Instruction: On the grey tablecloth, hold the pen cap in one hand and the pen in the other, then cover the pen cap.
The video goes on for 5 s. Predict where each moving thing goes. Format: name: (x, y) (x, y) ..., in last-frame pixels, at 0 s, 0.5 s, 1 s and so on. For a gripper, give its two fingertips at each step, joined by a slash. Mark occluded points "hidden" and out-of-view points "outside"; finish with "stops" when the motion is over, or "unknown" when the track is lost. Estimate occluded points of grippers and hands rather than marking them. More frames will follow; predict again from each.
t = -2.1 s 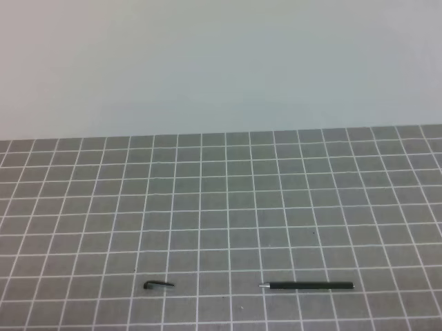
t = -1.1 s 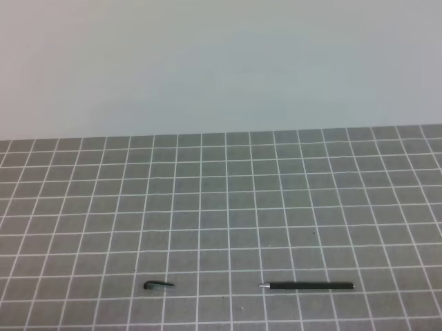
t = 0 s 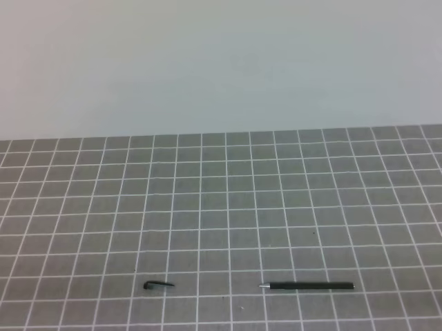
left gripper: outside outside outside outside outside outside (75, 299)/(70, 294) (74, 295)/(68, 289) (76, 301)/(71, 295) (79, 308)/(74, 302) (81, 310)/(75, 304)
right gripper: outside outside outside outside outside outside (395, 245)/(386, 234) (370, 281)/(351, 274) (368, 294)/(348, 284) (360, 300)/(343, 284) (362, 300)/(345, 286)

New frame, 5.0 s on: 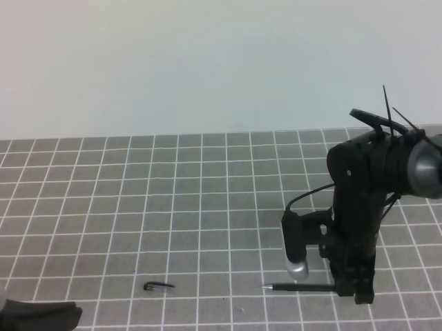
black pen: (309, 288) (300, 269) (271, 228) (291, 216) (303, 209) (307, 208) (306, 207) (307, 205) (304, 205) (298, 208) (298, 208)
clear pen cap with black clip: (158, 285) (158, 285) (158, 285) (158, 285) (158, 285) (158, 285) (159, 288) (160, 266) (170, 235) stops
left gripper: (81, 310)/(75, 304) (73, 278)/(69, 273) (75, 245)/(84, 231) (97, 287)/(125, 264) (124, 297)/(146, 281) (132, 307)/(152, 293) (132, 310)/(150, 292) (125, 293)/(147, 267) (114, 259)/(138, 223) (158, 231)/(151, 220) (161, 237)/(169, 226)
right gripper: (362, 300)/(345, 286) (352, 281)/(335, 271) (320, 241)/(306, 234) (329, 233)/(321, 225) (333, 229)/(329, 219) (334, 228)/(331, 218) (333, 227)/(330, 217) (333, 226)/(331, 216) (328, 226)/(325, 216) (322, 228)/(320, 218) (322, 228)/(319, 218)

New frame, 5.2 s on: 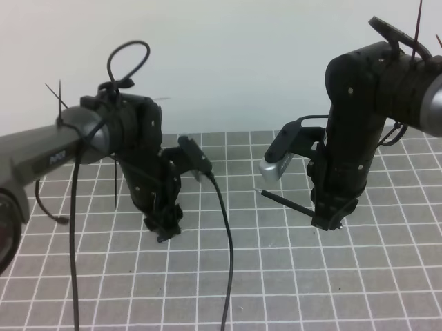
black pen: (298, 208) (298, 208) (299, 204) (291, 184) (296, 207) (269, 262) (250, 299) (249, 314) (249, 321) stops
clear pen cap with black clip: (170, 235) (168, 232) (165, 203) (142, 167) hidden (127, 259) (132, 261) (141, 265) (163, 268) (177, 269) (172, 273)
left gripper: (162, 239)/(175, 228) (166, 241)/(172, 235) (161, 218)/(168, 212) (129, 188)/(138, 174) (90, 211)/(95, 201) (103, 245)/(106, 235) (124, 261)/(126, 249) (135, 264)/(137, 251) (156, 266)/(159, 253) (170, 266)/(173, 253) (165, 269)/(167, 256)
right gripper: (322, 228)/(319, 218) (322, 228)/(319, 218) (321, 224)/(316, 215) (319, 210)/(309, 199) (330, 237)/(319, 225) (310, 297)/(299, 284) (297, 328)/(286, 318) (302, 330)/(291, 327) (304, 330)/(294, 330) stops

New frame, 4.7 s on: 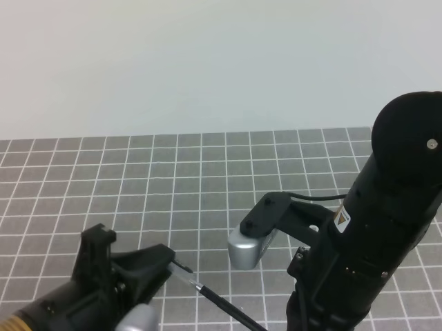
black pen: (249, 321) (249, 321) (249, 323) (249, 323) (247, 324) (243, 326) (238, 327) (230, 329) (227, 328) (224, 328) (222, 328)
clear pen cap with black clip: (176, 269) (168, 276) (168, 270) (173, 273) (176, 277) (177, 282) (177, 287) (174, 293) (174, 294) stops
left gripper: (169, 265)/(171, 252) (161, 272)/(163, 259) (161, 266)/(163, 254) (166, 269)/(168, 256) (170, 272)/(172, 260) (172, 277)/(174, 264) (171, 282)/(174, 269) (168, 288)/(171, 276) (168, 289)/(171, 278) stops
right gripper: (304, 330)/(294, 330) (304, 330)/(294, 330) (304, 330)/(294, 330) (305, 330)/(295, 330) (303, 330)/(293, 330) (300, 330)/(290, 330) (295, 330)/(284, 330) (286, 330)/(276, 330) (280, 330)/(270, 330) (275, 330)/(264, 330) (271, 330)/(261, 330)

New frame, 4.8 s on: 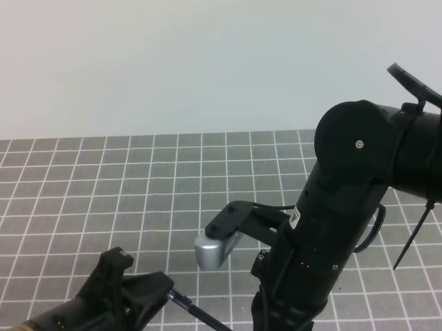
black pen: (222, 328) (221, 328) (217, 321) (214, 304) (230, 277) (271, 232) (298, 216) (303, 236) (299, 238) (294, 245) (292, 248)
clear pen cap with black clip: (173, 297) (172, 297) (170, 291) (170, 277) (194, 248) (247, 200) (285, 183) (296, 206) (290, 209) (283, 216) (280, 219)
left gripper: (168, 292)/(171, 280) (167, 292)/(170, 280) (163, 287)/(165, 275) (167, 301)/(172, 279) (167, 298)/(172, 272) (150, 247)/(148, 233) (130, 216)/(123, 208) (92, 217)/(87, 207) (22, 223)/(16, 213) (9, 229)/(5, 218) outside
right gripper: (272, 330)/(262, 330) (270, 330)/(260, 330) (265, 330)/(254, 330) (260, 330)/(249, 323) (270, 312)/(260, 300) (298, 270)/(289, 259) (314, 254)/(306, 245) (313, 273)/(305, 268) (313, 273)/(303, 268) (319, 270)/(299, 272) (308, 247)/(291, 247)

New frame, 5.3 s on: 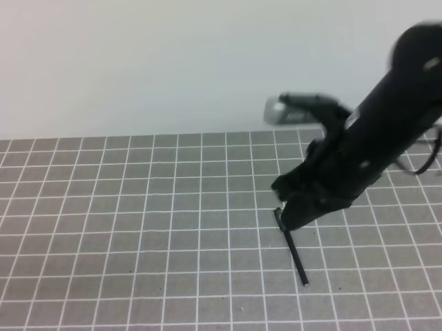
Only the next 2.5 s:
right gripper: (296, 227)/(285, 223) (342, 163)/(333, 138) outside outside outside outside

